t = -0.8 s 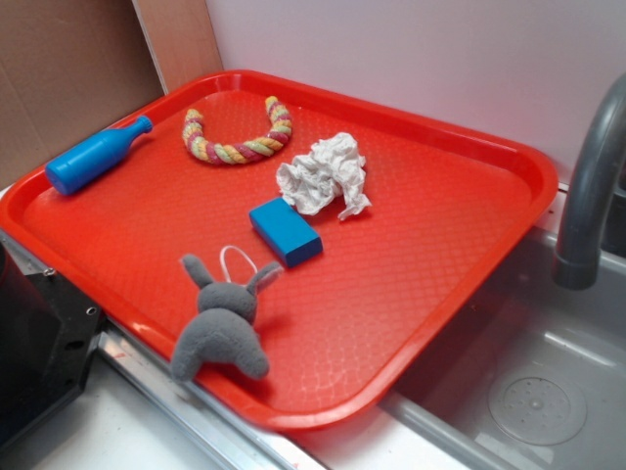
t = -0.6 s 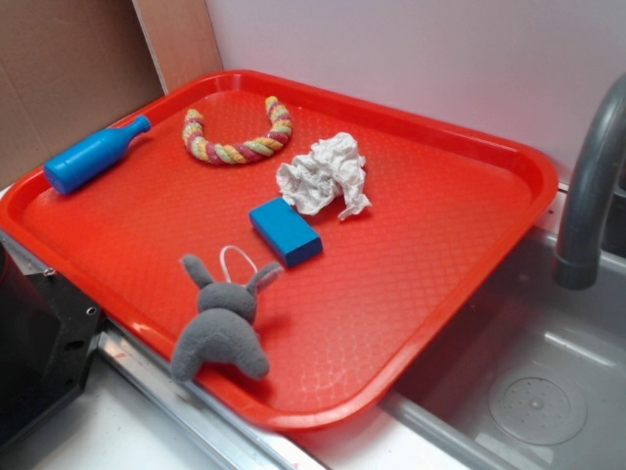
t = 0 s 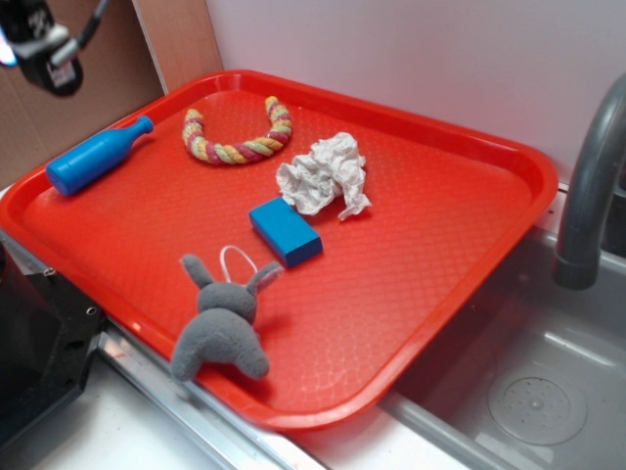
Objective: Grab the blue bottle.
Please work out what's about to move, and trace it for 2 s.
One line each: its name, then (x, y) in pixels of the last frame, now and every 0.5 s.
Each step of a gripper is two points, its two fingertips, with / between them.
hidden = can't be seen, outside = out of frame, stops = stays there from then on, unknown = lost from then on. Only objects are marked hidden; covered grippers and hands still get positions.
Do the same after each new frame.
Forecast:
blue bottle: (95, 158) (96, 156) (110, 157) (124, 158) (138, 160)
robot's right gripper: (12, 59)/(61, 81) (26, 128)/(63, 154) (73, 157)/(110, 180) (113, 172)/(151, 196) (121, 178)/(155, 199)

